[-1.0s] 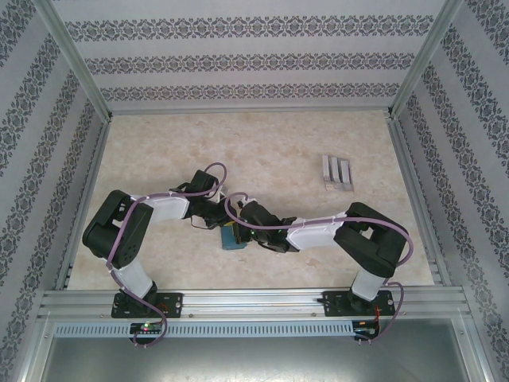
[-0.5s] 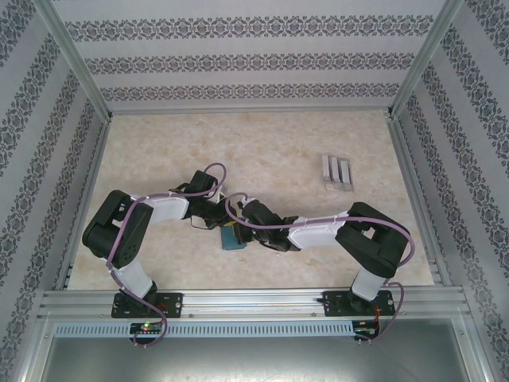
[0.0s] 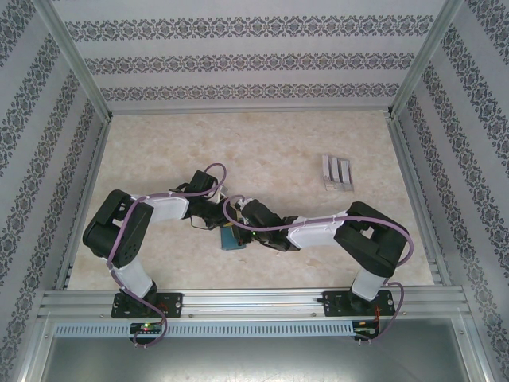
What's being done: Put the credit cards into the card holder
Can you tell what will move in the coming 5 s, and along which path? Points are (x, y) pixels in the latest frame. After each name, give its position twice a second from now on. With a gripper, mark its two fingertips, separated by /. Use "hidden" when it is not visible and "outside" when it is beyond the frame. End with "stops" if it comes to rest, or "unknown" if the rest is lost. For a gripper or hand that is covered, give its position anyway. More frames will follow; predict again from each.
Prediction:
robot's left gripper: (238, 222)/(238, 221) (238, 222)/(238, 222) (238, 222)/(238, 222) (238, 222)/(238, 222) (237, 222)/(238, 222) (231, 213)/(232, 212) (182, 189)/(207, 181) (144, 194)/(175, 190) (148, 189)/(176, 189) (151, 184)/(178, 184) (151, 180)/(179, 180)
robot's right gripper: (235, 230)/(235, 230) (236, 232)/(236, 232) (235, 233)/(235, 233) (237, 233)/(237, 232) (236, 233)/(236, 232) (237, 232)/(244, 228) (273, 196)/(300, 184) (331, 183)/(362, 184) (334, 190)/(362, 192) (333, 177)/(360, 179) (330, 172)/(357, 173)

